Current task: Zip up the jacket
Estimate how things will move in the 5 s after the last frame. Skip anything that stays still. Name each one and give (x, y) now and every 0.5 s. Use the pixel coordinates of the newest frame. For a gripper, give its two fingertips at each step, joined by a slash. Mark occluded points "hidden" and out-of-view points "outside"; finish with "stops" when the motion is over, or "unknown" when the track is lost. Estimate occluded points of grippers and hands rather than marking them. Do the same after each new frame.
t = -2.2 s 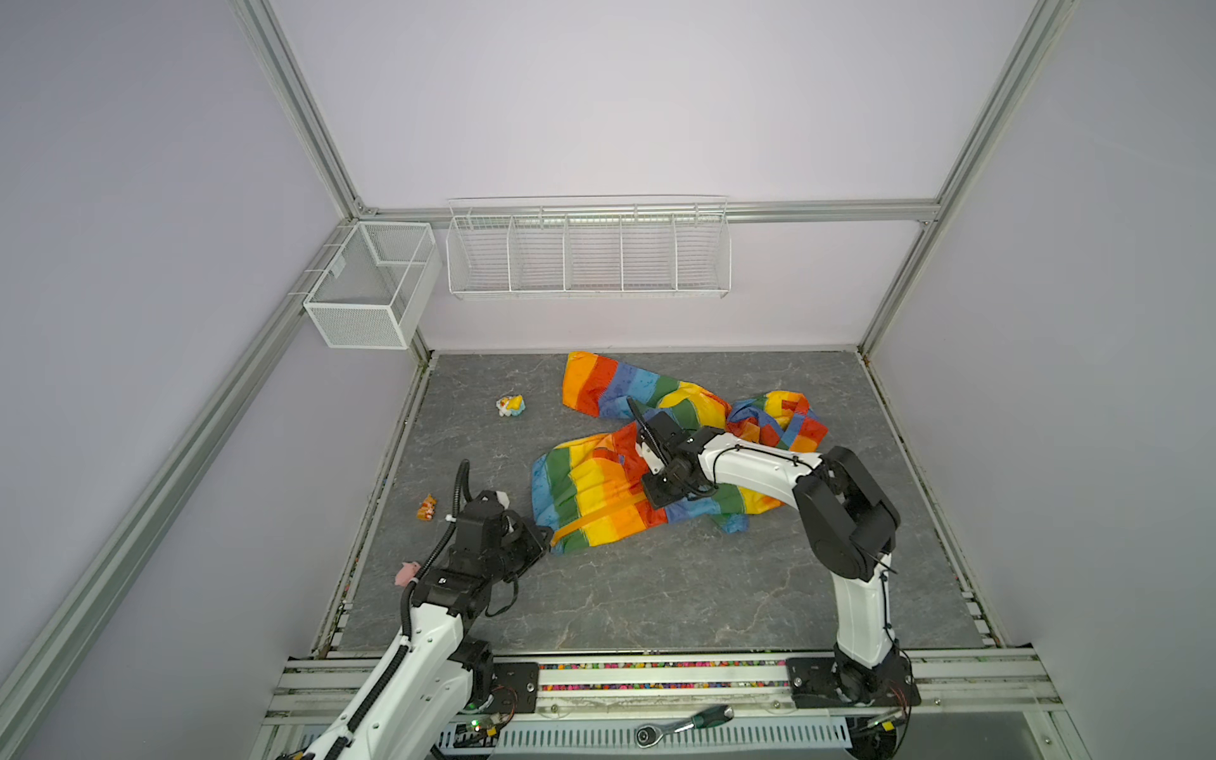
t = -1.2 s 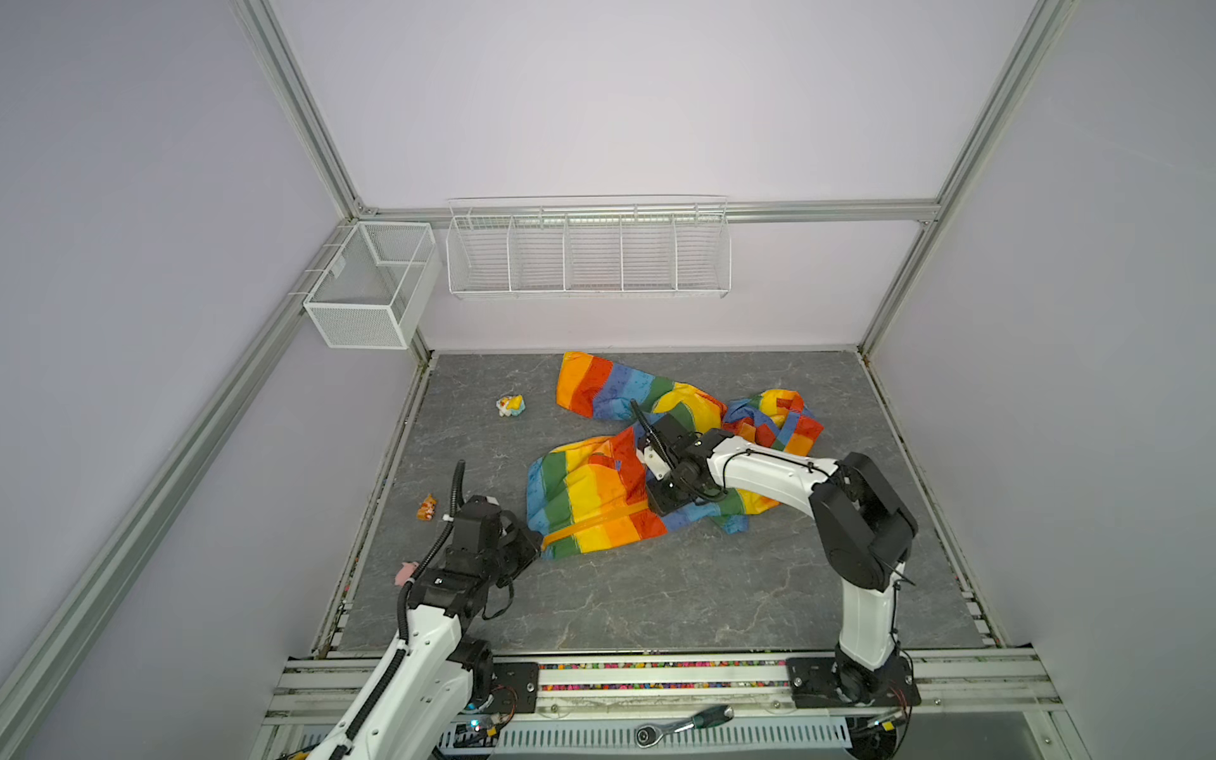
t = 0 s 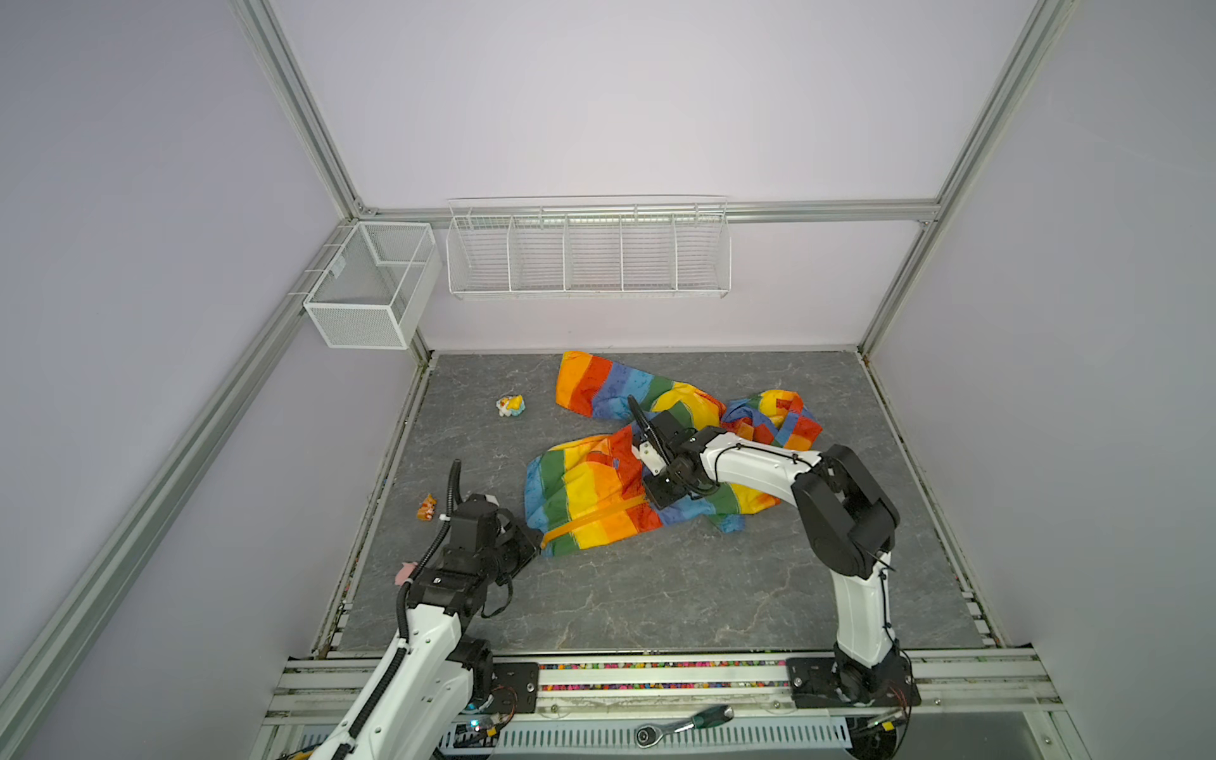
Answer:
robot's left gripper: (539, 536)/(540, 535) (542, 534)/(546, 529) (511, 513)/(538, 494) (579, 508)/(613, 506) (610, 497)/(645, 500) (624, 492)/(656, 496) (642, 503)/(650, 503) stops

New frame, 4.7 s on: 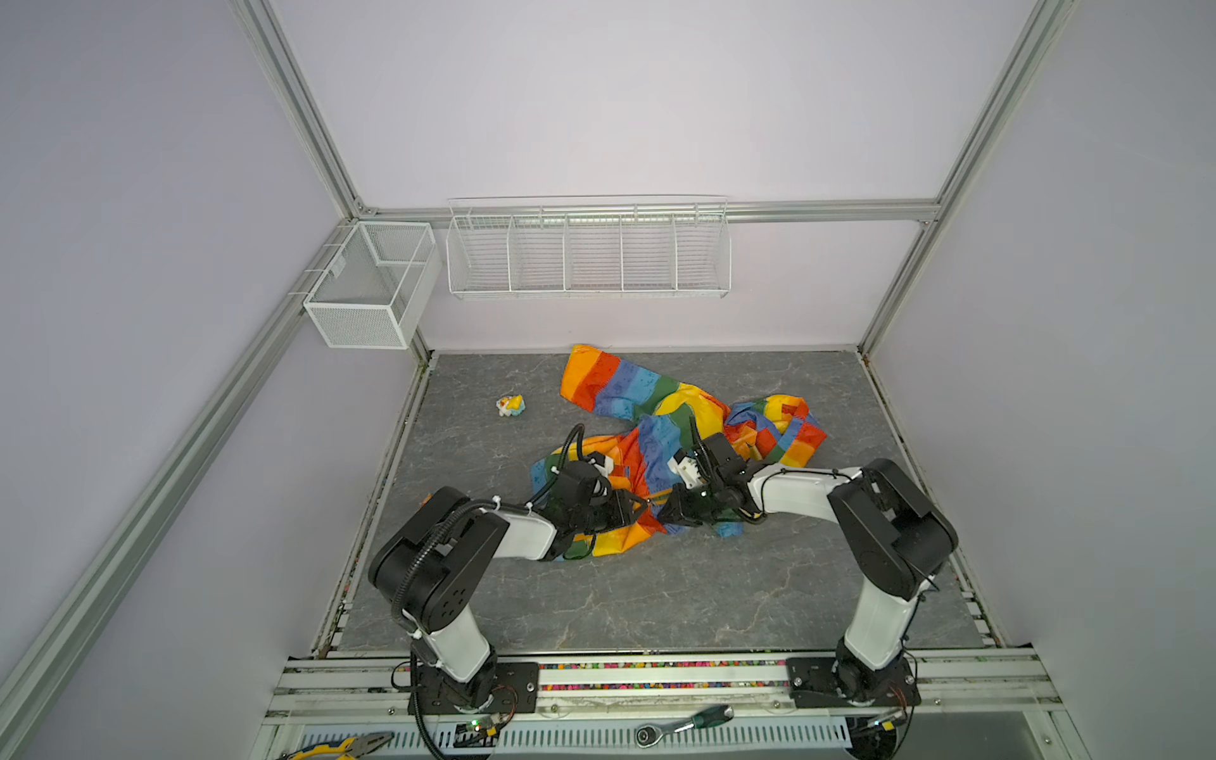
robot's left gripper: (632, 511)/(645, 506) (637, 509)/(643, 507) (643, 490)/(644, 490) (647, 477)/(648, 477) stops
robot's right gripper: (658, 519)/(661, 520) (657, 519)/(661, 519) (664, 494)/(673, 499) (662, 472)/(668, 477) (645, 508)/(651, 511) (659, 491)/(666, 495) (670, 473)/(677, 479) (662, 466)/(667, 472) (658, 459)/(661, 466) stops

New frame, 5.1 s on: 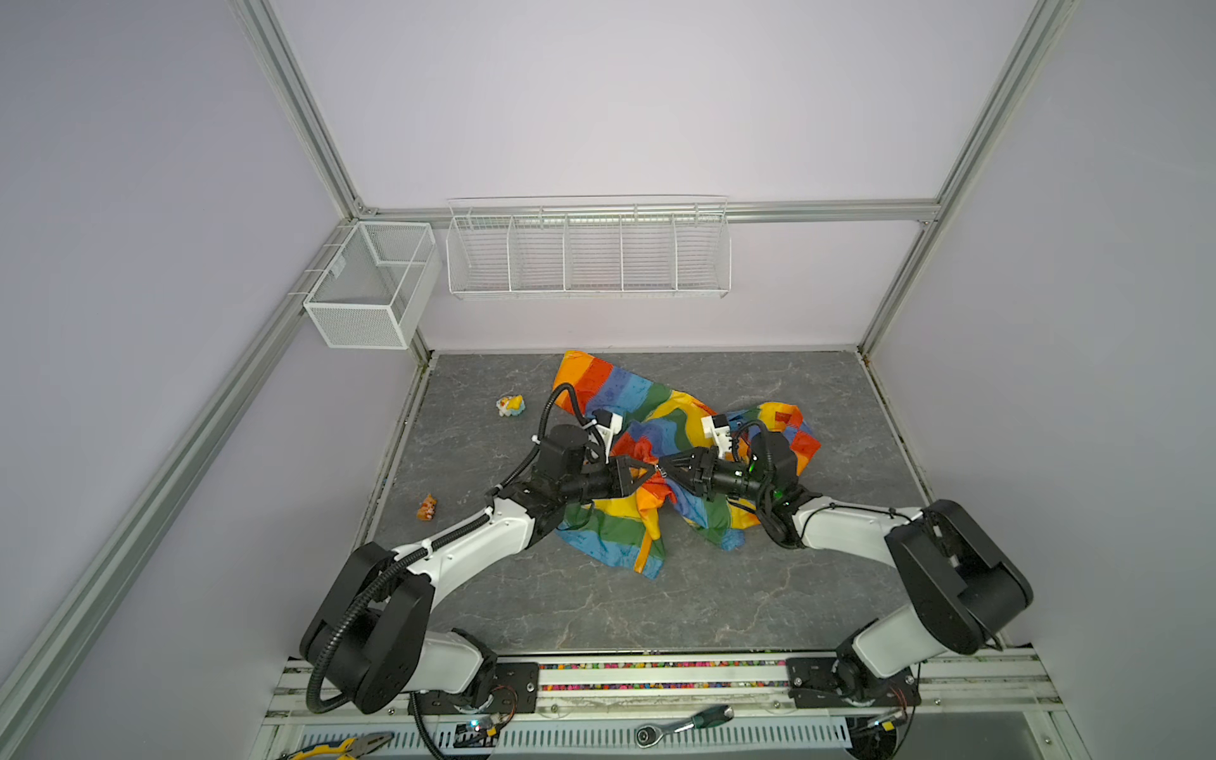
robot's left gripper: (652, 470)/(653, 470) (651, 471)/(652, 471) (651, 472)/(652, 472) (645, 470)/(646, 470) (633, 470)/(634, 470) (630, 466)/(631, 466) (622, 383)/(645, 385) (525, 392)/(581, 399) (428, 490)/(480, 470) (443, 479)/(490, 463) (444, 455)/(491, 440)
robot's right gripper: (658, 460)/(660, 466) (657, 468)/(658, 473) (656, 472)/(657, 472) (675, 467)/(676, 468) (716, 469)/(717, 470) (733, 467)/(734, 467) (763, 378)/(773, 383) (831, 378)/(873, 397) (833, 458)/(879, 472) (809, 453)/(851, 461) (803, 449)/(845, 455)

